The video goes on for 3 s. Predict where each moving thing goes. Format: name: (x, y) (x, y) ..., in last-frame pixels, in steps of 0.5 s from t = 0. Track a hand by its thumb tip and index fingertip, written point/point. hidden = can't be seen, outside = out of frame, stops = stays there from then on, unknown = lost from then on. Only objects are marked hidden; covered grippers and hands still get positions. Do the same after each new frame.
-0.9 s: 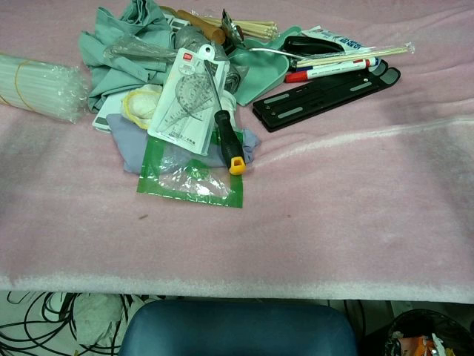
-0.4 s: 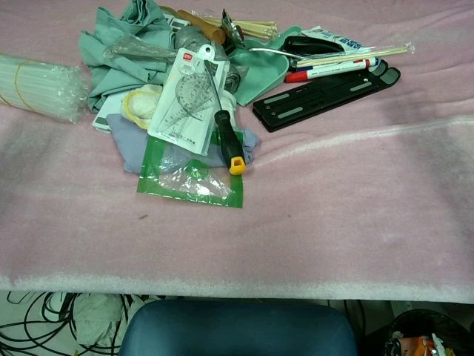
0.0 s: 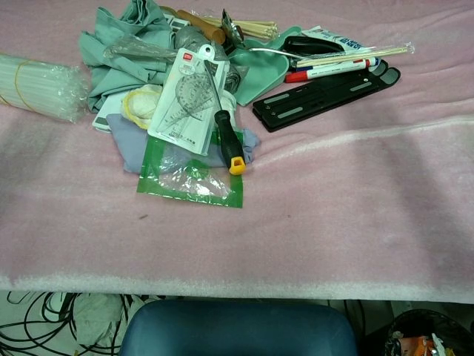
white packaged ruler and protractor set: (189, 100) (189, 100) (189, 100) (188, 99) (184, 95) (203, 44) hidden
black and yellow screwdriver: (224, 124) (224, 124) (224, 124) (225, 127) (230, 143) (242, 160) (250, 167)
green-edged clear plastic bag: (193, 164) (193, 164) (193, 164) (191, 160) (180, 143) (168, 141) (163, 145)
robot hand: outside (273, 120)/(263, 1) (224, 153)/(218, 50) (207, 150)/(204, 67) (194, 130)/(195, 92) (206, 58)/(208, 41) outside

